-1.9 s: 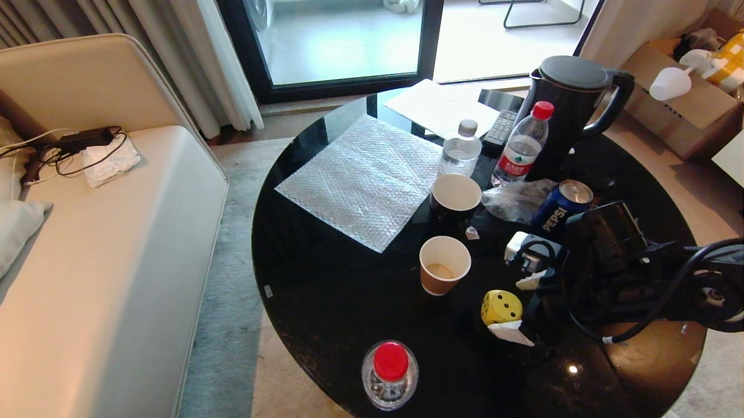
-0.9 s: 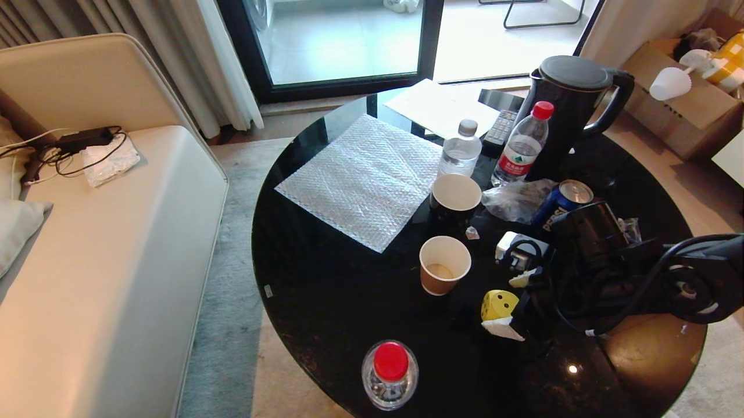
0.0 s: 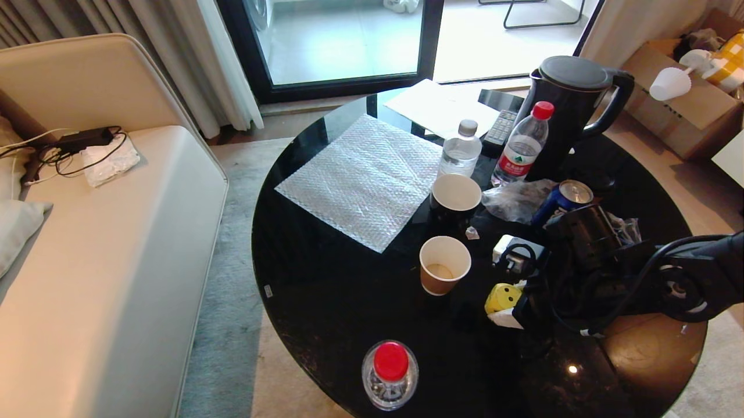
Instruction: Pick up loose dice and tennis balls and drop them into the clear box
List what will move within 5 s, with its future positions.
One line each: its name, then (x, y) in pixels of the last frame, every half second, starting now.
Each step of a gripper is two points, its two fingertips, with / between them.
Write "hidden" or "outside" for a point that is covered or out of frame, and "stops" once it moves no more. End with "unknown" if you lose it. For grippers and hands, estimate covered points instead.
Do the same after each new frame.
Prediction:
yellow die: (505, 302) (528, 291) (558, 284) (636, 305) (681, 330) hidden hidden hidden hidden hidden hidden
robot's right gripper: (496, 315)/(509, 292) (503, 310)/(518, 287) (538, 292)/(560, 273) (608, 296)/(643, 287) (671, 342)/(713, 335) (717, 399)/outside outside stops

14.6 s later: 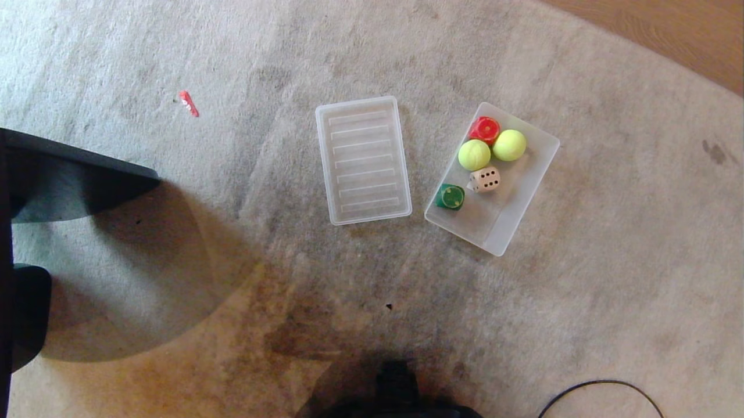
yellow die: hidden hidden hidden hidden (727, 334) (671, 263) (609, 222) (571, 195) (535, 180) (509, 181) (492, 184)
robot's right gripper: outside outside outside outside (723, 322)/outside (649, 258)/(684, 263) (592, 217)/(622, 221) (559, 195)/(586, 199) (518, 173)/(542, 175) (495, 178)/(518, 179) (484, 179)/(506, 180)

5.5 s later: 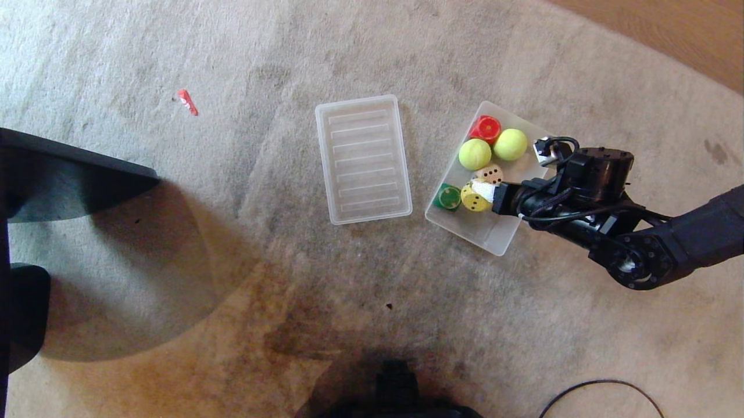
yellow die: (477, 196) (485, 221) stops
robot's right gripper: (473, 182)/(502, 184) (474, 184)/(511, 186) (524, 199)/(551, 201) (610, 259)/(611, 259) (674, 330)/(675, 329) outside outside outside stops

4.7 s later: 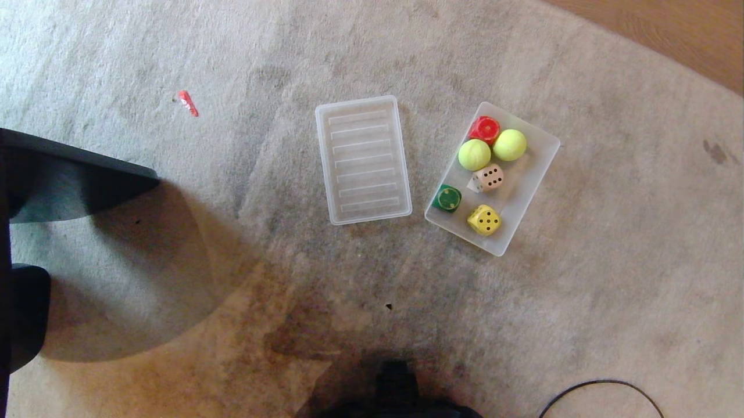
yellow die: (485, 221) (485, 221) (482, 224) (476, 233) (470, 245) (465, 260) (461, 273) (457, 288) (454, 304) (453, 320) (451, 336)

